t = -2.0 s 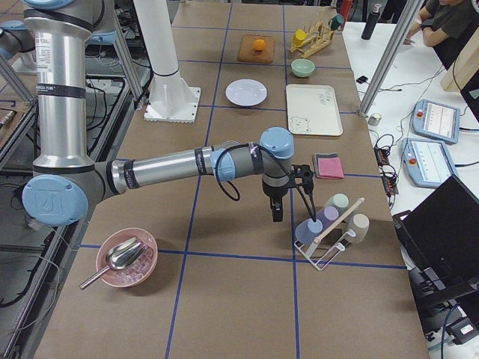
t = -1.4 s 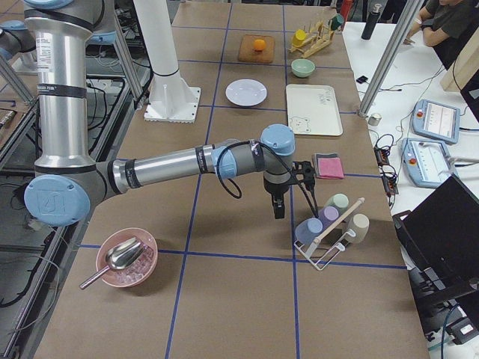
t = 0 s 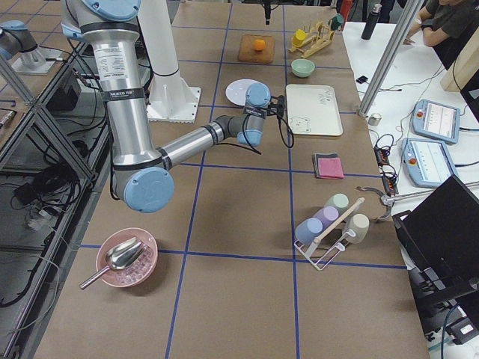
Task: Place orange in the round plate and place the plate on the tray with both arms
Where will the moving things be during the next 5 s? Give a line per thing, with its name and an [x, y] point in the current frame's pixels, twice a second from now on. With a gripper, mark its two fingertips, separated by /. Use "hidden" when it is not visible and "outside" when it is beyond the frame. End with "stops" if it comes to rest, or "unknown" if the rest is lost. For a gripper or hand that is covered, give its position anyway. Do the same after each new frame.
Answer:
orange: [259, 45] [259, 45] [259, 45] [259, 45] [259, 45] [259, 45] [261, 46] [261, 55] [253, 71] [249, 74] hidden
left gripper (near arm): [259, 123]/[256, 121] [248, 115]/[245, 114] [245, 113]/[242, 112] [243, 112]/[241, 110] [242, 110]/[239, 108] [242, 110]/[239, 108] [241, 108]/[239, 107] [242, 107]/[240, 104] [243, 105]/[242, 102] stops
right gripper (far arm): [268, 25]/[268, 22] [267, 35]/[267, 31] [265, 39]/[265, 35] [263, 44]/[263, 39] [261, 48]/[261, 43] [260, 49]/[260, 43] [263, 50]/[263, 44] [263, 59]/[263, 53] [255, 74]/[255, 68] [251, 78]/[251, 72] [250, 79]/[250, 73]

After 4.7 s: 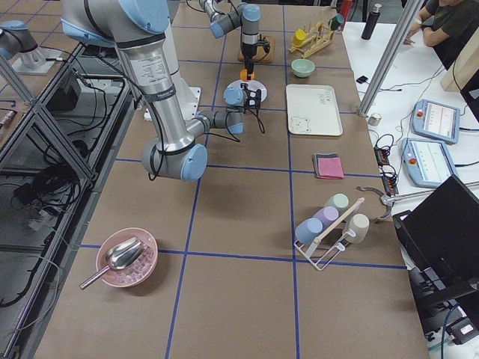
orange: [247, 76] hidden hidden hidden hidden [249, 79] [251, 76] [266, 81] [285, 90] [305, 98] [311, 101]
white round plate: [246, 92] [247, 91] [247, 90] [247, 89] [247, 85] [248, 82] [249, 79] [263, 84] [283, 92] [303, 101] [307, 104]
left gripper (near arm): [241, 104]/[240, 100] [241, 103]/[240, 99] [240, 102]/[240, 99] [240, 100]/[240, 97] [241, 96]/[241, 93] [241, 92]/[241, 89] [242, 88]/[242, 85] [254, 91]/[254, 88] [272, 96]/[272, 93] [289, 101]/[290, 99] [294, 104]/[295, 100]
right gripper (far arm): [249, 79]/[249, 73] [250, 78]/[250, 73] [251, 77]/[251, 72] [252, 76]/[252, 70] [253, 71]/[253, 66] [254, 67]/[254, 62] [256, 64]/[256, 59] [259, 55]/[259, 50] [264, 43]/[264, 39] [268, 32]/[268, 28] [269, 29]/[269, 26]

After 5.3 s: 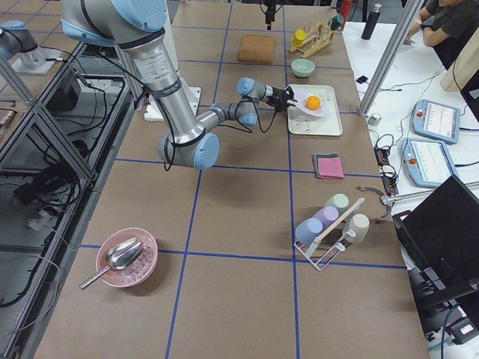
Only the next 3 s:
left gripper (near arm): [295, 105]/[296, 101] [287, 112]/[286, 108] [285, 124]/[283, 121] [293, 151]/[292, 148] [285, 183]/[284, 179] [277, 215]/[276, 211] [272, 230]/[272, 226]
right gripper (far arm): [269, 29]/[269, 25] [269, 29]/[269, 25] [269, 27]/[269, 23] [267, 22]/[267, 19] [264, 16]/[264, 13] [260, 11]/[260, 8] [259, 7]/[259, 4]

